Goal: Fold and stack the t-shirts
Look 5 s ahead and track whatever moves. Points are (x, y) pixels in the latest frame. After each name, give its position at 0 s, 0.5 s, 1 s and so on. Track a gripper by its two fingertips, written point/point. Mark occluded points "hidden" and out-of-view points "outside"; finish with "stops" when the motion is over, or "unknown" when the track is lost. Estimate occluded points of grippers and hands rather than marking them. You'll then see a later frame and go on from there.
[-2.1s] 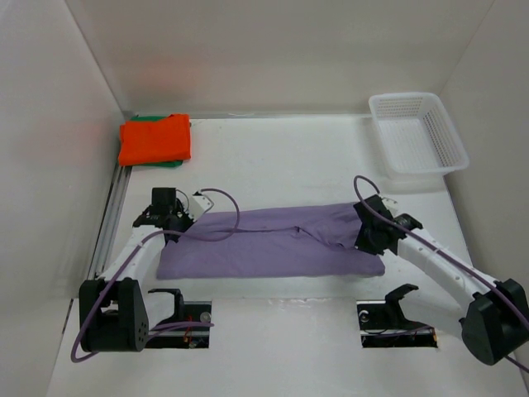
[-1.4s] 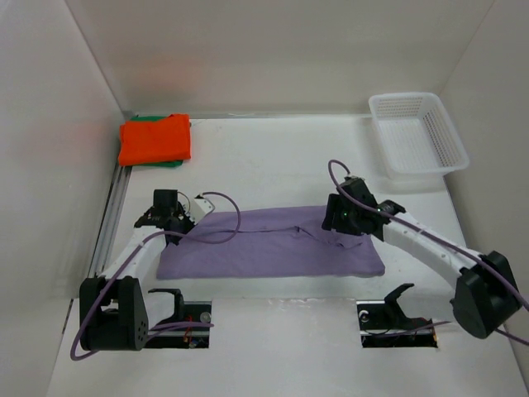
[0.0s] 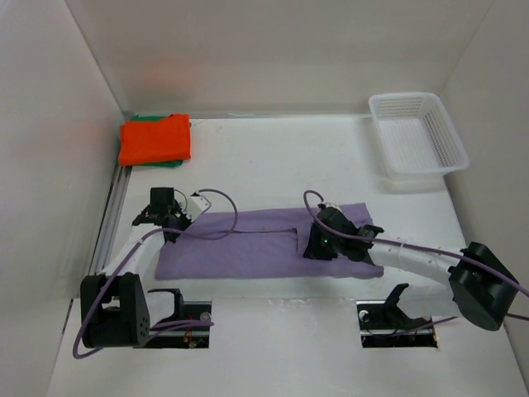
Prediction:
purple t-shirt: (272, 243) (272, 243) (272, 243) (272, 243) (272, 243) (272, 243) (272, 243) (272, 243) (265, 238) (261, 236) (260, 236)
robot's left gripper: (173, 228)/(175, 231) (171, 228)/(174, 231) (172, 227)/(175, 230) (172, 227)/(175, 230) (171, 226)/(174, 229) (170, 224)/(173, 227) (164, 222)/(175, 233) (168, 205)/(180, 216) (163, 214)/(167, 216) (154, 216)/(161, 220) (151, 219)/(158, 223)
robot's right gripper: (304, 254)/(308, 254) (342, 238)/(346, 240) (357, 251)/(363, 254) (353, 247)/(359, 250) (355, 249)/(355, 249) (367, 260)/(367, 260) (371, 247)/(373, 249) (364, 215)/(369, 216) (349, 202)/(353, 203) (335, 193)/(340, 193) (332, 191)/(347, 192)

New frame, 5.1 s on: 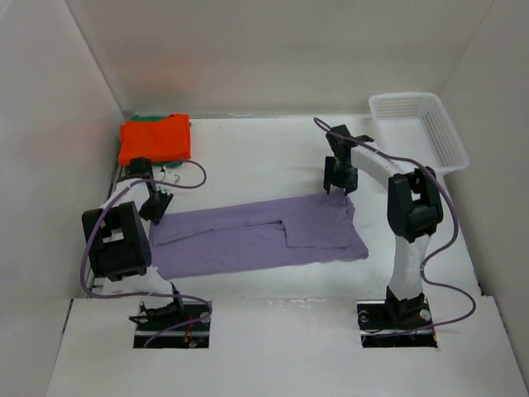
purple t-shirt: (260, 237) (261, 233) (260, 212) (260, 201) (258, 201) (258, 189) (259, 186) (259, 186) (259, 186) (268, 194) (282, 201)
robot's left gripper: (149, 219)/(157, 222) (145, 217)/(156, 222) (147, 213)/(162, 219) (163, 210)/(177, 217) (167, 219)/(182, 226) (171, 220)/(185, 227) (175, 221)/(190, 227) (146, 207)/(169, 211) (149, 214)/(172, 218) (175, 211)/(194, 225) (229, 256)/(219, 277)
robot's right gripper: (330, 192)/(345, 193) (336, 189)/(336, 189) (304, 128)/(317, 130) (330, 148)/(345, 154) (326, 163)/(336, 170) (304, 126)/(317, 132) (282, 176)/(309, 179) (239, 253)/(261, 256) (233, 262)/(239, 265) (256, 274)/(256, 274) (299, 282)/(299, 282)

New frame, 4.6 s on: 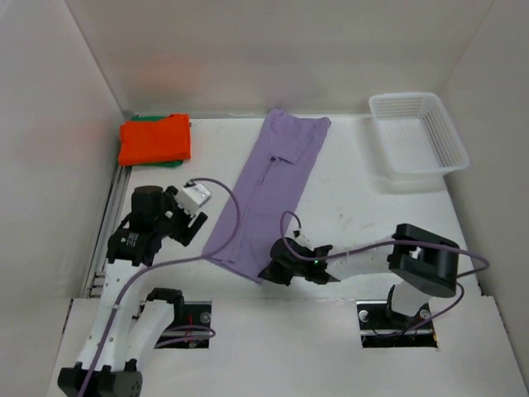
purple t-shirt: (269, 194) (283, 202) (284, 202) (284, 202) (284, 201) (285, 182) (286, 174) stops
robot's left gripper: (179, 211)/(196, 227) (232, 259)/(221, 279) (246, 258)/(236, 272) (246, 263)/(237, 275) (240, 271)/(239, 273) (250, 198)/(250, 201) (255, 177)/(255, 179) (255, 176)/(257, 179) (236, 149)/(244, 164) (251, 214)/(250, 232) (253, 214)/(253, 220)
robot's right gripper: (260, 275)/(260, 275) (299, 282)/(300, 283) (301, 282)/(308, 287) (300, 284)/(308, 288) (302, 284)/(302, 284) (314, 220)/(314, 220) (316, 188)/(316, 188) (315, 183)/(320, 185) (321, 175)/(331, 178) (307, 222)/(320, 227) (311, 227)/(312, 228)

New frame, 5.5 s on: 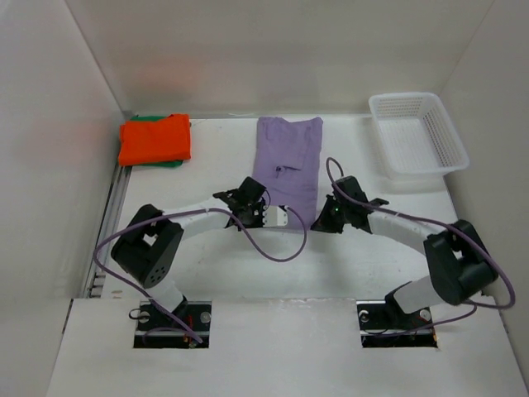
purple t-shirt: (284, 175) (281, 215) (279, 234) (281, 228) (282, 226) (280, 226) (279, 224) (277, 223) (275, 222) (223, 150) (198, 135)
robot's left gripper: (251, 219)/(251, 222) (237, 256)/(237, 259) (248, 204)/(249, 207) (258, 188)/(260, 191) (234, 158)/(243, 171) (248, 182)/(260, 194) (238, 203)/(258, 212) (251, 215)/(261, 218) (253, 215)/(256, 215) (211, 141)/(214, 141) (184, 124)/(188, 125)
robot's right gripper: (311, 228)/(311, 228) (311, 278)/(311, 278) (325, 224)/(325, 224) (327, 212)/(327, 212) (331, 191)/(337, 194) (315, 221)/(315, 221) (312, 204)/(317, 205) (319, 221)/(325, 223) (345, 210)/(351, 214) (349, 214)/(355, 218) (353, 217)/(359, 221)

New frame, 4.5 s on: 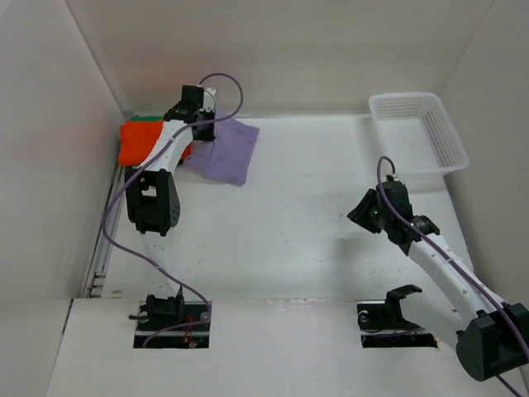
purple t-shirt: (221, 147) (198, 135) (166, 132) (161, 135) (153, 132) (146, 125) (142, 139) stops
folded orange t-shirt: (155, 141) (155, 141) (155, 141) (154, 141) (150, 142) (146, 143) (143, 145) hidden (143, 145) stops
robot's left gripper: (209, 138)/(213, 139) (180, 122)/(184, 123) (140, 126)/(144, 126) (135, 126)/(139, 126) (126, 128)/(130, 128) (115, 110)/(119, 110) (92, 130)/(108, 131) (124, 116)/(142, 121) (198, 154)/(217, 167) (176, 224)/(198, 232) (174, 223)/(197, 231)
robot's right gripper: (349, 214)/(355, 218) (353, 218)/(360, 222) (353, 222)/(360, 226) (350, 222)/(358, 225) (348, 224)/(356, 228) (342, 225)/(351, 228) (328, 224)/(338, 226) (320, 224)/(332, 226) (328, 226)/(354, 232) (330, 252)/(356, 255) (331, 255)/(358, 257)

